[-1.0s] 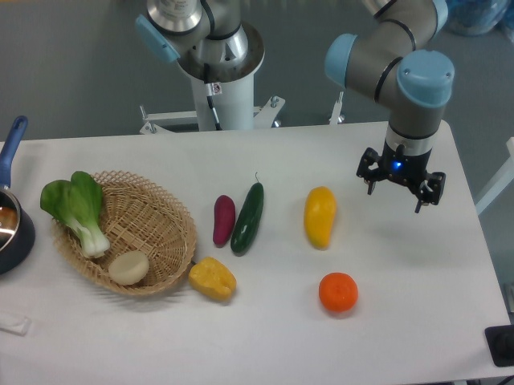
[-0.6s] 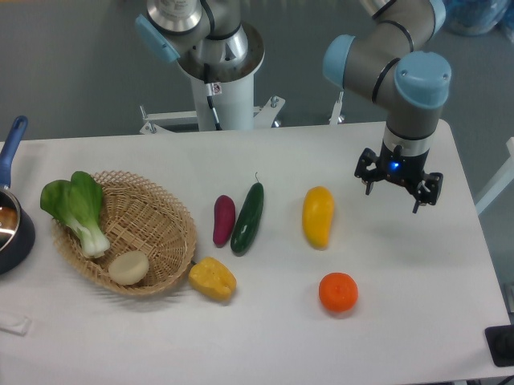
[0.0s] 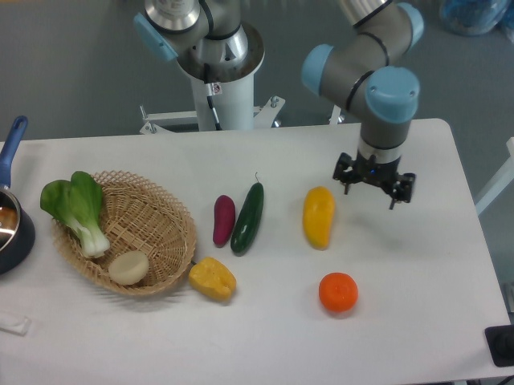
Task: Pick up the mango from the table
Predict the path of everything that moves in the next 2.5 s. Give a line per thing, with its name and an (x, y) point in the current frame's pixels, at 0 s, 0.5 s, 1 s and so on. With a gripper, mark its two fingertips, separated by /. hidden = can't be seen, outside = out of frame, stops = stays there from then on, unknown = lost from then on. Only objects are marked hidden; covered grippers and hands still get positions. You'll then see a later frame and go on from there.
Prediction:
yellow mango: (318, 217) (318, 217) (316, 217) (317, 217) (340, 219) (365, 220)
gripper: (395, 203)/(353, 190) (352, 204)/(311, 195) (332, 212)/(293, 204) (331, 215)/(296, 208) (340, 217)/(326, 214) (395, 216)/(380, 214)

